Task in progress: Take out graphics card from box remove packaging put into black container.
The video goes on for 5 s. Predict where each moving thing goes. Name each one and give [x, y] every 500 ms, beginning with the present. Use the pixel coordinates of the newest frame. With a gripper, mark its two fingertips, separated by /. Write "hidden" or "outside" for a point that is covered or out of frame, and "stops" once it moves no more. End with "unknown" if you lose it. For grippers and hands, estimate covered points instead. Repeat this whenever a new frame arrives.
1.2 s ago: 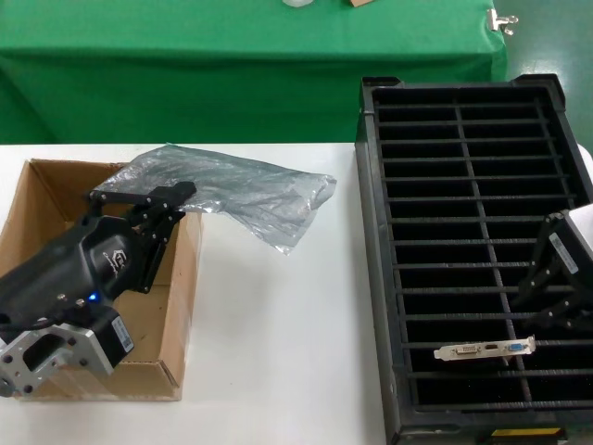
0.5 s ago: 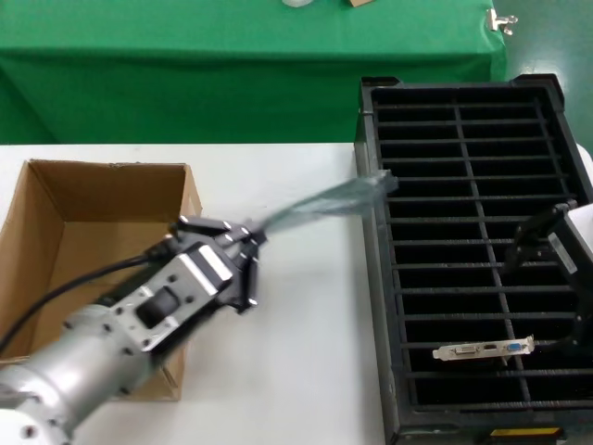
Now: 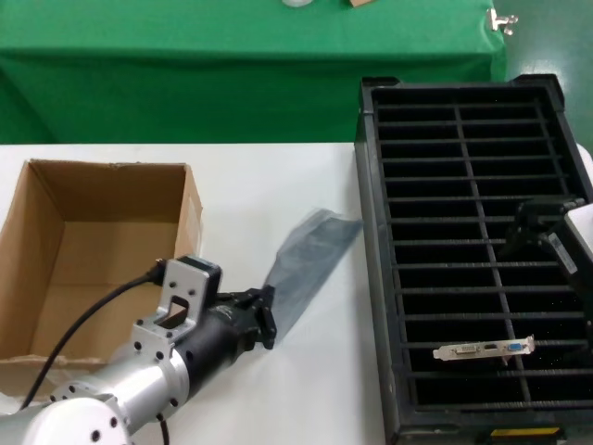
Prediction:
silvery anti-static bag: [304, 276] [261, 269] [299, 300] [306, 304] stops
robot's left gripper: [268, 289]/[273, 291] [254, 291]/[259, 291] [254, 264]/[277, 265] [214, 201]/[266, 216] [208, 200]/[295, 231] [188, 205]/[286, 237] [149, 219]/[249, 244] [95, 250]/[196, 263] [55, 282]/[156, 286] stops
robot's right gripper: [565, 353]/[511, 262] [574, 359]/[510, 253] [576, 360]/[510, 251] [531, 360]/[472, 251] [374, 354]/[341, 238] [270, 311]/[280, 189] [270, 240]/[331, 142] [373, 221]/[463, 172] [471, 263]/[569, 247] stops

